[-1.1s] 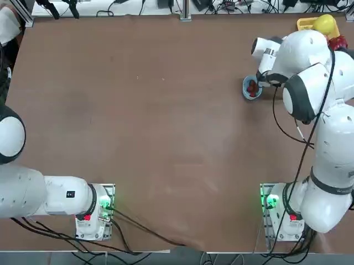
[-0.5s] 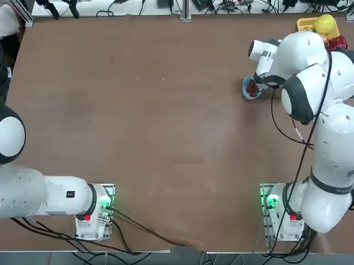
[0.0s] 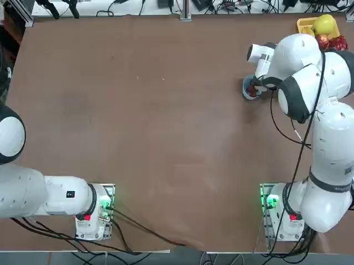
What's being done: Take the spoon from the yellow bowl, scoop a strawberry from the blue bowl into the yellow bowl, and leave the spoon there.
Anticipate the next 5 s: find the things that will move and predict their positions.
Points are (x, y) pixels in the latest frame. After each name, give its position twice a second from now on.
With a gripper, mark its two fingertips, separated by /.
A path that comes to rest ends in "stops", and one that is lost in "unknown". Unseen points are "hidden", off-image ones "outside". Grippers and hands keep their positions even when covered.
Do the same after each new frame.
right gripper: (299, 89)/(301, 86) (299, 88)/(301, 84) (299, 88)/(301, 84) (299, 88)/(301, 84) (299, 87)/(301, 84) (298, 87)/(301, 83) (296, 89)/(303, 80) (294, 91)/(304, 76) (293, 83)/(303, 69) (293, 66)/(306, 54) (297, 53)/(313, 45)

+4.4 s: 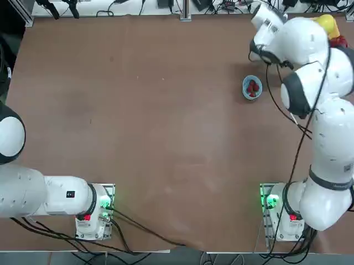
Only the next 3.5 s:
right gripper: (292, 69)/(304, 56) (296, 56)/(311, 47) (300, 44)/(317, 39) (303, 34)/(322, 31) (305, 26)/(326, 25) (307, 19)/(329, 19) stops

